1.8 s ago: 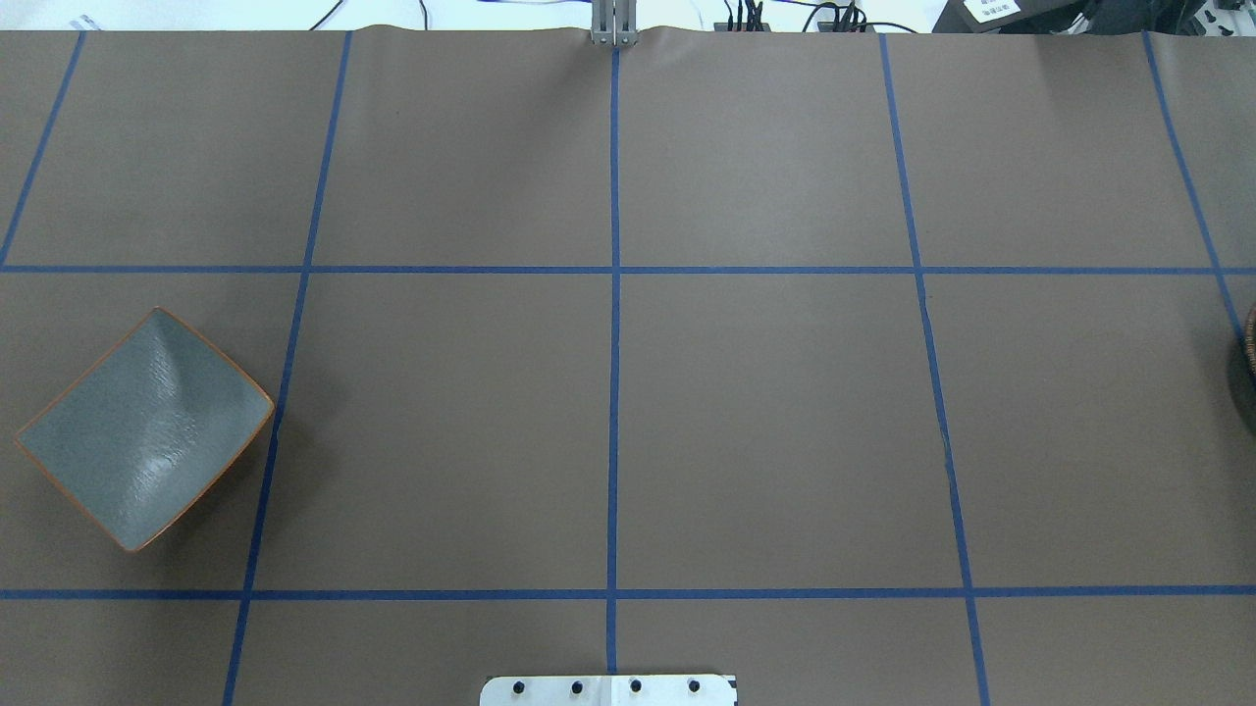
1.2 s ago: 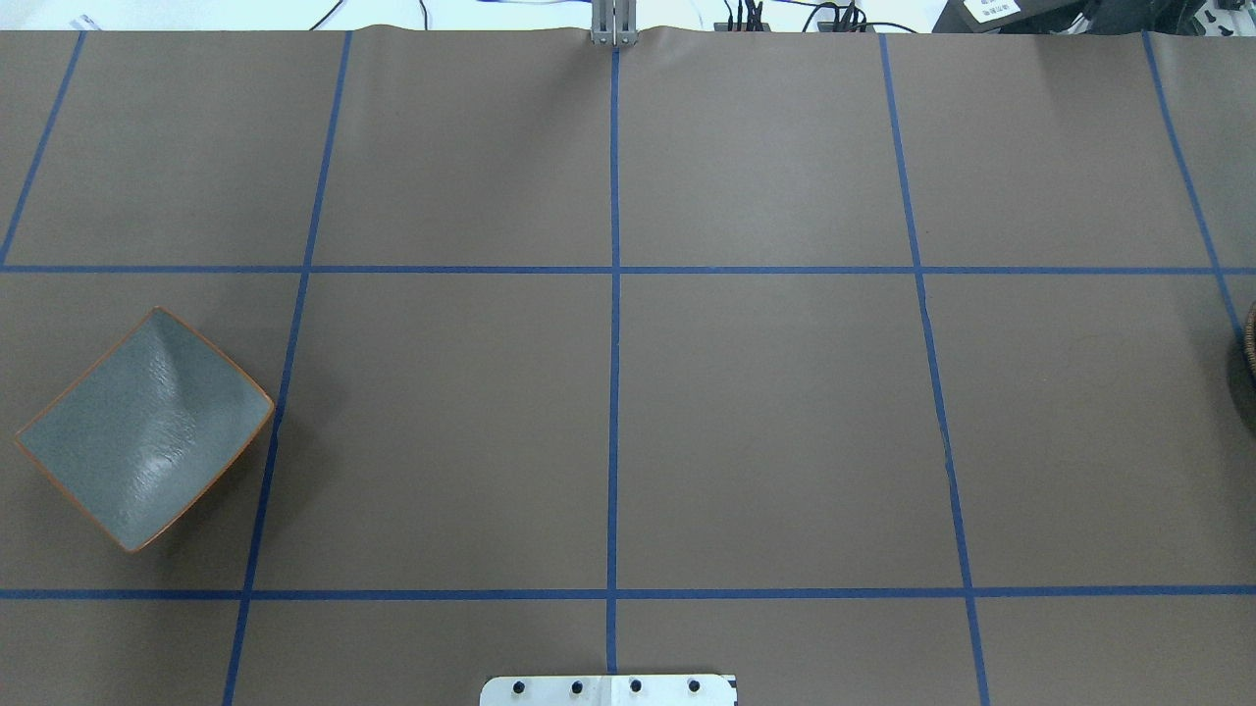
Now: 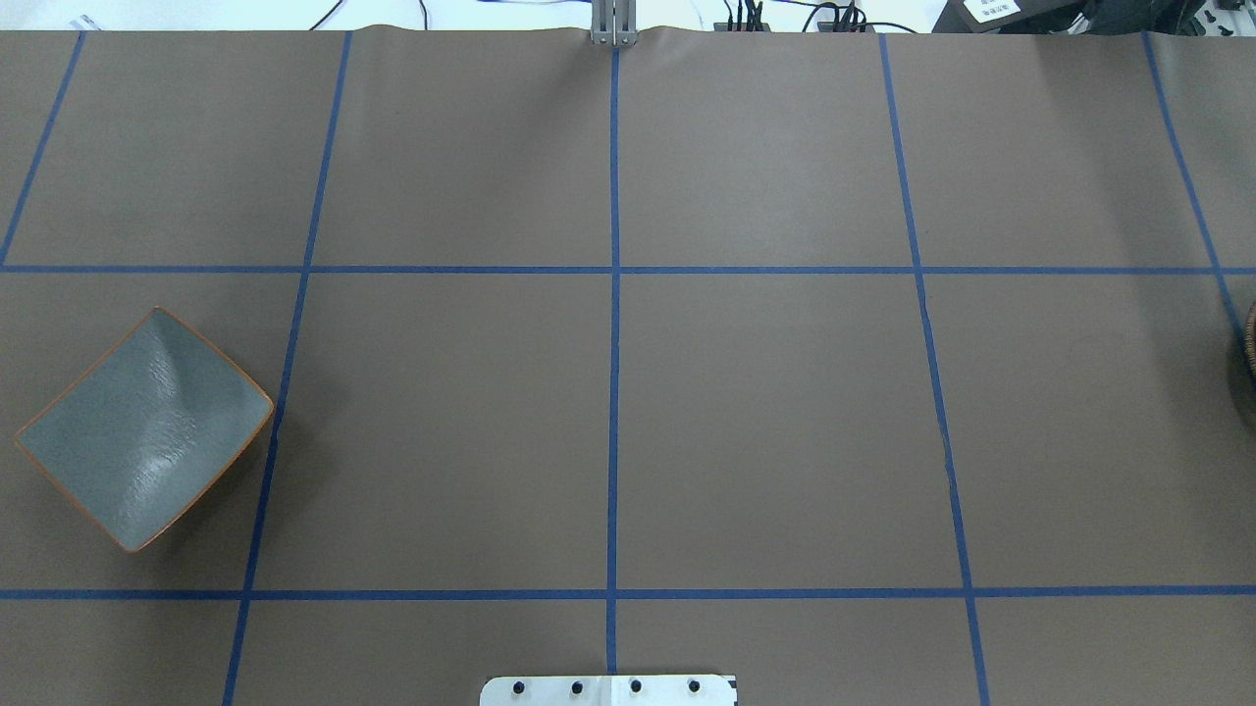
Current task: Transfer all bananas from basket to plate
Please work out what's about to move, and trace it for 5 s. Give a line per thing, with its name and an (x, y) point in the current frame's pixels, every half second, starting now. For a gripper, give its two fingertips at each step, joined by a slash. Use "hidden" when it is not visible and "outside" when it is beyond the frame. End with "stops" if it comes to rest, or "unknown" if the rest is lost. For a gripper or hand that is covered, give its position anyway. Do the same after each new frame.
yellow banana with dark tip: hidden hidden (1225, 95) (1000, 108) (826, 129) (717, 160) (676, 193) (650, 227) (628, 267) (605, 285) (599, 289)
robot's left gripper: outside outside outside outside (150, 113)/(188, 115) (414, 196)/(461, 188) (538, 266)/(593, 266) (553, 268)/(610, 269) (556, 271)/(613, 271) (582, 290)/(639, 292) (621, 308)/(650, 310)
robot's right gripper: outside outside (1160, 58)/(1193, 61) (987, 56)/(1017, 74) (816, 69)/(847, 93) (718, 97)/(750, 120) (663, 132)/(699, 154) (634, 180)/(672, 201) (613, 210)/(652, 229) (596, 214)/(637, 233) (589, 218)/(630, 237)

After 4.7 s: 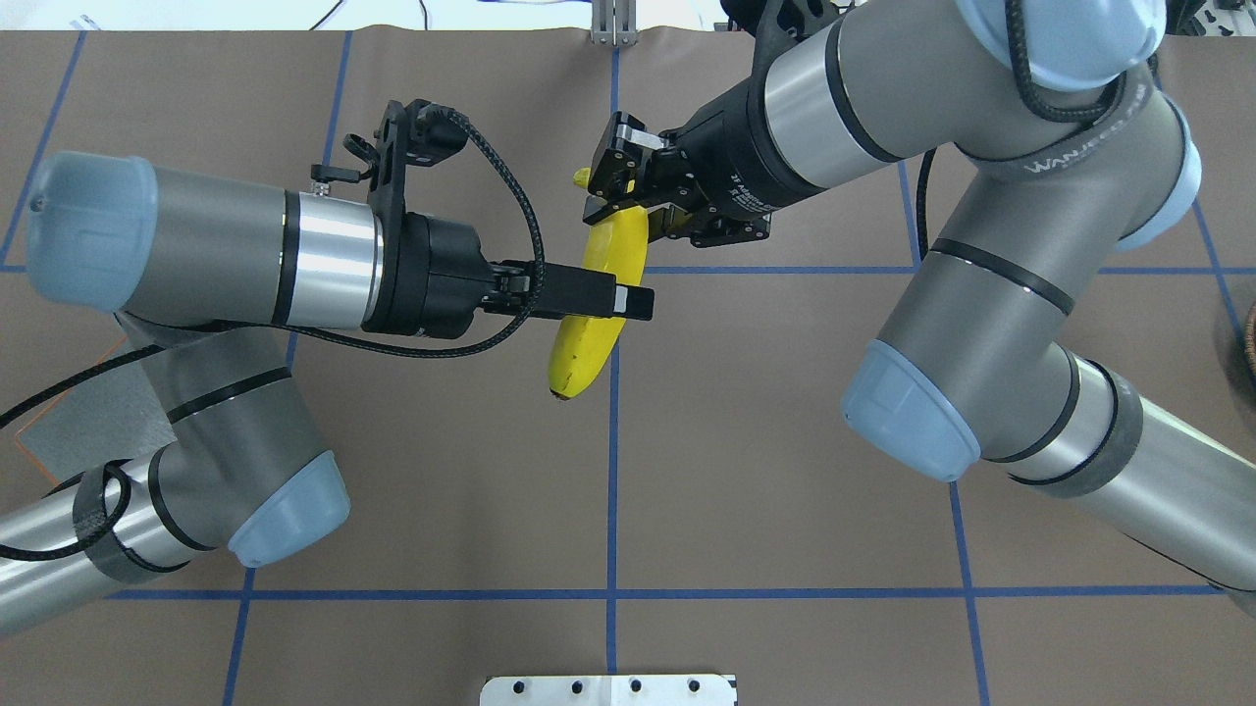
yellow banana with dark tip: (600, 288) (597, 289) (592, 291) (489, 322) (317, 373) (197, 409) (136, 428) (152, 424) (139, 426) stops
robot's left gripper: (596, 299)/(650, 302) (623, 309)/(647, 311) (610, 313)/(633, 315) (475, 355)/(495, 356) (303, 403)/(323, 406) (169, 444)/(191, 450) (136, 449)/(162, 456) (117, 434)/(165, 449) (86, 378)/(143, 394) (85, 362)/(140, 378) (92, 356)/(147, 372)
robot's right gripper: (592, 216)/(633, 235) (587, 218)/(628, 236) (597, 163)/(688, 202) (743, 127)/(824, 154) (903, 114)/(979, 118) (996, 111)/(1073, 104) (1078, 110)/(1154, 94) (1177, 110)/(1252, 87) outside outside outside

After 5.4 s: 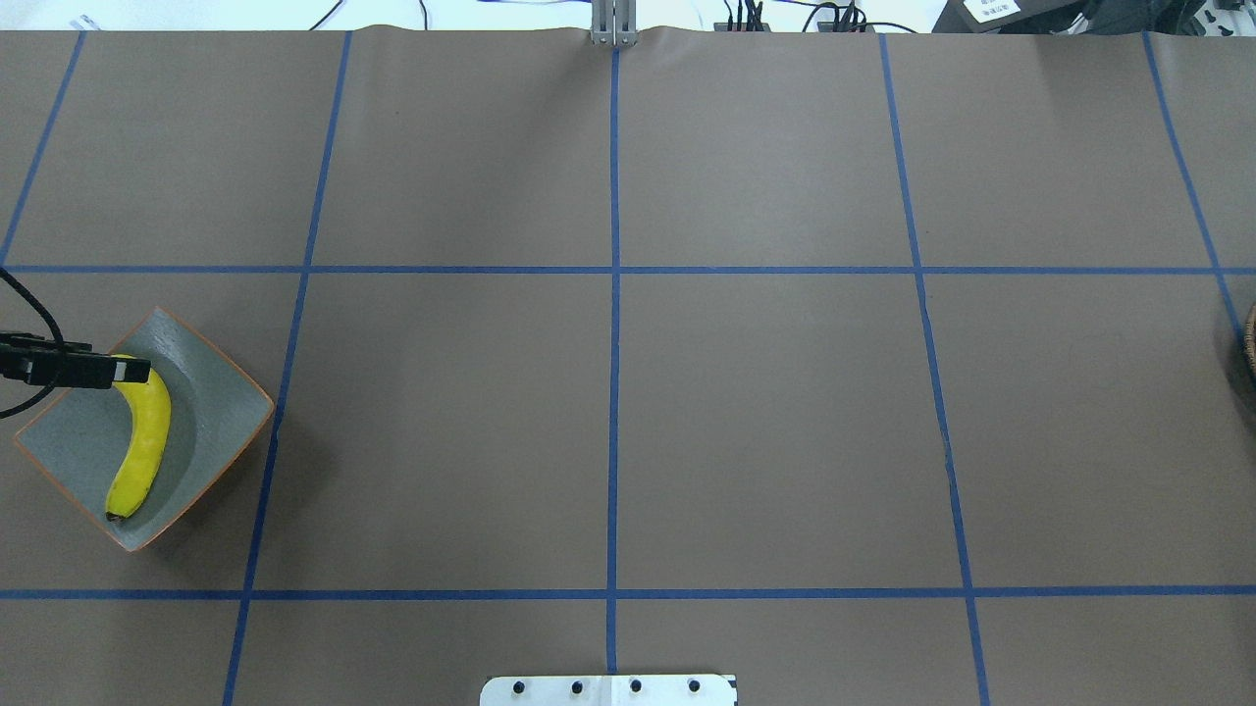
curved golden banana: hidden hidden hidden hidden hidden hidden hidden (1079, 116) (930, 131) (773, 152) (681, 193)
robot's left gripper: (93, 355)/(148, 372) (92, 355)/(147, 371) (92, 354)/(147, 371) (93, 355)/(148, 372) (97, 354)/(152, 370) (108, 347)/(162, 363) (161, 312)/(214, 325) (302, 239)/(350, 237) (431, 225)/(480, 220) (503, 239)/(557, 237) (530, 258)/(585, 259)
robot's right gripper: outside outside outside outside outside outside outside (1097, 94)/(1128, 101) (886, 111)/(915, 127) (704, 140)/(736, 161) (617, 179)/(651, 200)

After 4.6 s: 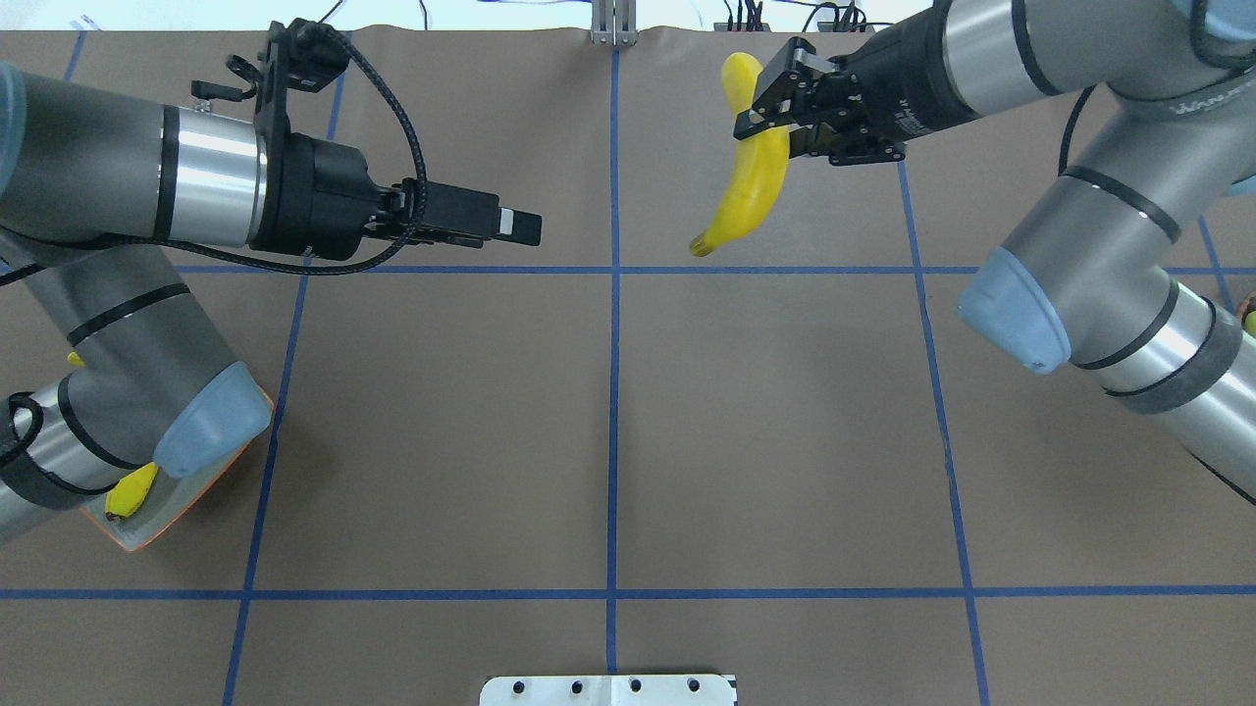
curved golden banana: (754, 155) (671, 199) (594, 239) (589, 240) (584, 244) (578, 265) (539, 276) (391, 323) (234, 374) (181, 396) (175, 400)
robot's left gripper: (508, 242)/(562, 240) (532, 259)/(587, 261) (538, 265)/(593, 267) (553, 286)/(607, 291) (584, 305)/(613, 308) (586, 307)/(612, 310) (548, 318)/(571, 321) (392, 366)/(413, 368) (245, 415)/(267, 422) (176, 446)/(199, 456) (166, 438)/(193, 450)
robot's right gripper: (691, 143)/(723, 164) (609, 186)/(644, 206) (579, 216)/(615, 235) (570, 216)/(607, 237) (568, 216)/(605, 236) (559, 177)/(631, 219) (617, 150)/(695, 198) (753, 139)/(834, 165) (921, 144)/(1006, 146) (1057, 135)/(1138, 120) (1146, 128)/(1222, 104)

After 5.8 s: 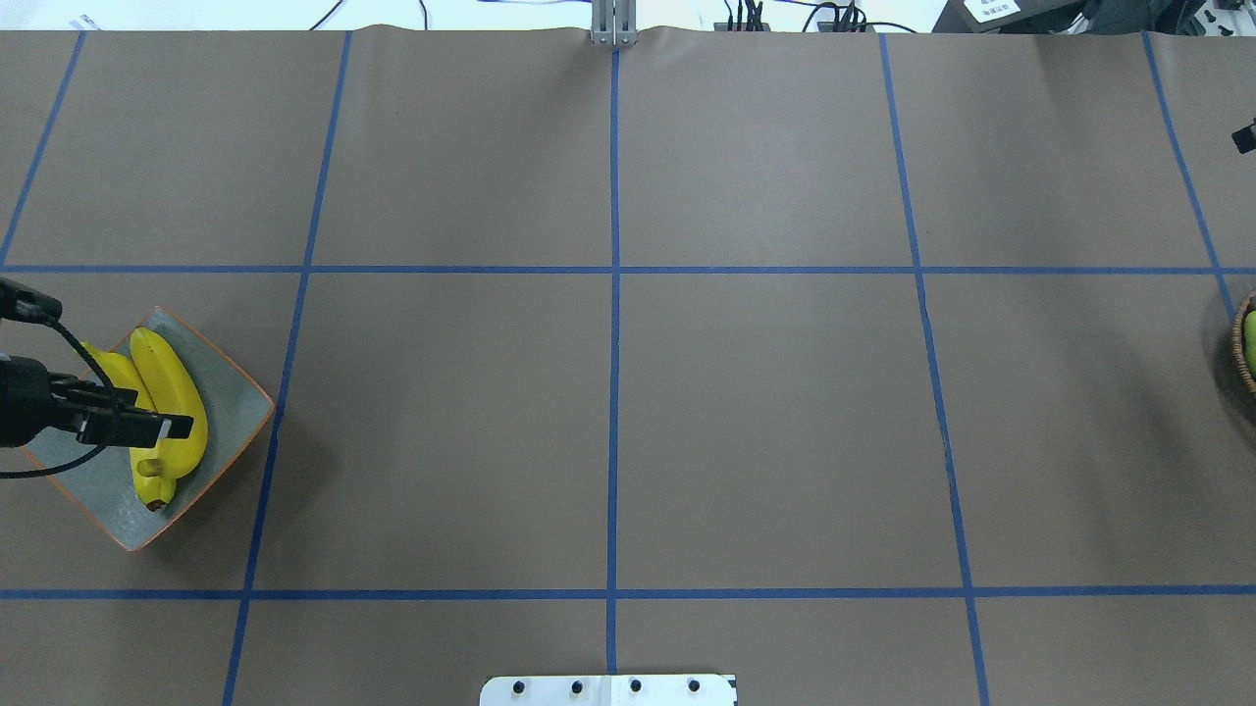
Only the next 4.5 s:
bright yellow banana: hidden hidden hidden hidden hidden hidden hidden (1245, 102) (1194, 143) (1018, 131)
robot's left gripper: (139, 392)/(190, 418) (145, 382)/(195, 408) (147, 381)/(197, 407) (151, 378)/(200, 404) (151, 376)/(201, 402) (153, 376)/(203, 402) (163, 372)/(212, 398) (199, 355)/(247, 377) (297, 306)/(343, 313) (410, 261)/(454, 253)
robot's right gripper: outside outside outside outside outside outside outside outside (1166, 76)/(1196, 85) (975, 59)/(1002, 81)

